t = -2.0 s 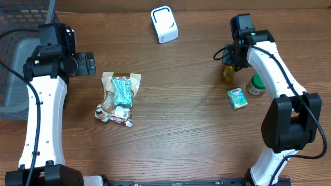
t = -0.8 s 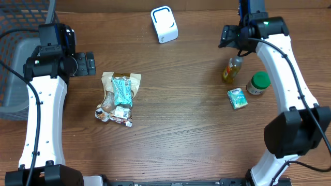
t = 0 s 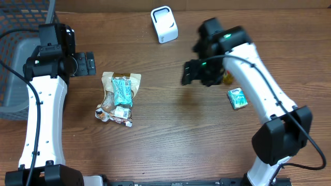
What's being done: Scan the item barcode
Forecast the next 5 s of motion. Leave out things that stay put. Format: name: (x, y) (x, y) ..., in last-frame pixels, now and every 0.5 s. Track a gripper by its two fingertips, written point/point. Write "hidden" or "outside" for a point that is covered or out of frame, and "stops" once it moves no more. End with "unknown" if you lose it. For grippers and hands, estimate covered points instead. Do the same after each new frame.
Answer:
robot's left gripper: (60, 67)/(89, 64) (60, 67)/(89, 64) (60, 67)/(89, 64) (60, 67)/(89, 64) (60, 67)/(89, 64) (60, 67)/(89, 64) (66, 56)/(95, 51) (103, 65)/(121, 55) (140, 68)/(141, 68) (143, 77)/(154, 76) (121, 83)/(133, 80)
robot's right gripper: (183, 83)/(202, 84) (126, 97)/(148, 96) (122, 88)/(141, 89) (136, 96)/(159, 96) (207, 86)/(237, 92) (225, 83)/(255, 92) stops

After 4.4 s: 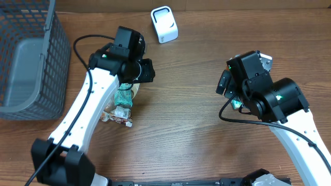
teal snack packet: (122, 91) (122, 91) (122, 91) (123, 91) (133, 91) (162, 99) (169, 105) stops
robot's left gripper: (144, 75)/(153, 74) (127, 81)/(138, 79) (115, 91)/(127, 88) (120, 98)/(121, 97) (129, 90)/(129, 90) (157, 96)/(157, 96) (161, 103)/(164, 103) (174, 101)/(174, 101) (178, 102)/(178, 102) (166, 96)/(166, 96) (171, 102)/(171, 102)

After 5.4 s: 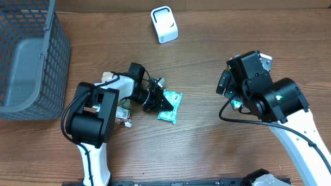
robot's left gripper: (173, 110)/(173, 110) (174, 102)/(174, 102) (181, 96)/(181, 96) (182, 100)/(183, 99) (181, 102)/(181, 102) (177, 120)/(177, 120) (174, 111)/(175, 111) (160, 111)/(172, 112) (156, 110)/(167, 111) (157, 113)/(167, 113) (155, 111)/(166, 111)

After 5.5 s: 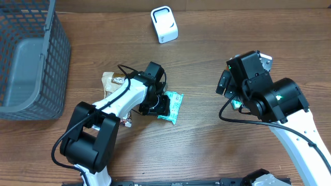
teal snack packet: (171, 107) (171, 107) (165, 97) (159, 84) (164, 86) (170, 88) (173, 85) (175, 79) (175, 77) (174, 76) (173, 75)
robot's left gripper: (157, 114)/(168, 114) (164, 115)/(165, 115) (155, 102)/(156, 102) (144, 90)/(144, 90) (145, 68)/(146, 68) (155, 95)/(156, 95) (165, 95)/(165, 95) (170, 89)/(170, 89) (169, 88)/(169, 88) (167, 86)/(167, 86) (167, 85)/(167, 86)
robot's right gripper: (225, 83)/(255, 92) (225, 83)/(255, 92) (225, 83)/(255, 92) (225, 83)/(255, 92) (225, 83)/(255, 92) (225, 83)/(255, 92) (214, 77)/(241, 86) (176, 74)/(193, 76) (166, 74)/(179, 74) (170, 73)/(181, 73) (172, 71)/(183, 70)

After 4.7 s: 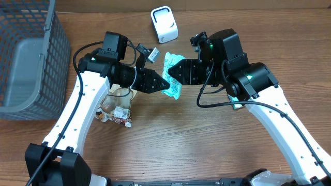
teal snack packet: (174, 75) (173, 75) (174, 73) (175, 71) (176, 69) (174, 68) (170, 66) (168, 69) (166, 68) (167, 70) (167, 72)
robot's left gripper: (167, 86)/(167, 86) (167, 85)/(167, 85) (168, 84)/(168, 84) (154, 77)/(164, 79) (159, 70)/(161, 78) (168, 74)/(167, 81) (168, 76)/(167, 81) (168, 77)/(168, 81) (168, 77)/(168, 79) (169, 79)/(169, 81) (168, 82)/(168, 83)
robot's right gripper: (171, 72)/(182, 71) (173, 69)/(182, 69) (177, 69)/(177, 69) (177, 66)/(178, 66) (178, 64)/(178, 64) (175, 64)/(175, 64) (172, 61)/(172, 61) (169, 65)/(169, 65) (168, 63)/(168, 62) (168, 61)/(176, 53) (175, 66)/(182, 62)

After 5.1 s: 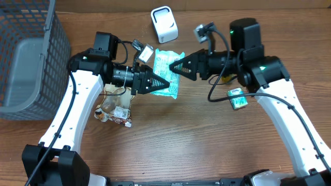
teal snack packet: (167, 73) (167, 73) (167, 71) (166, 67) (168, 66) (170, 65) (171, 65) (171, 67) (164, 68) (148, 72) (142, 62)
robot's left gripper: (168, 82)/(169, 84) (169, 83)/(169, 84) (168, 81)/(169, 83) (168, 81)/(169, 83) (168, 81)/(169, 83) (169, 80)/(170, 83) (169, 79)/(170, 82) (169, 80)/(170, 81) (161, 83)/(162, 83) (146, 84)/(147, 84) (135, 73)/(137, 74)
robot's right gripper: (171, 68)/(177, 63) (170, 67)/(174, 64) (169, 61)/(169, 61) (169, 59)/(169, 59) (173, 55)/(173, 55) (175, 57)/(175, 57) (175, 58)/(175, 58) (174, 60)/(175, 60) (189, 58)/(199, 55) (242, 63)/(258, 71) (260, 65)/(281, 79)

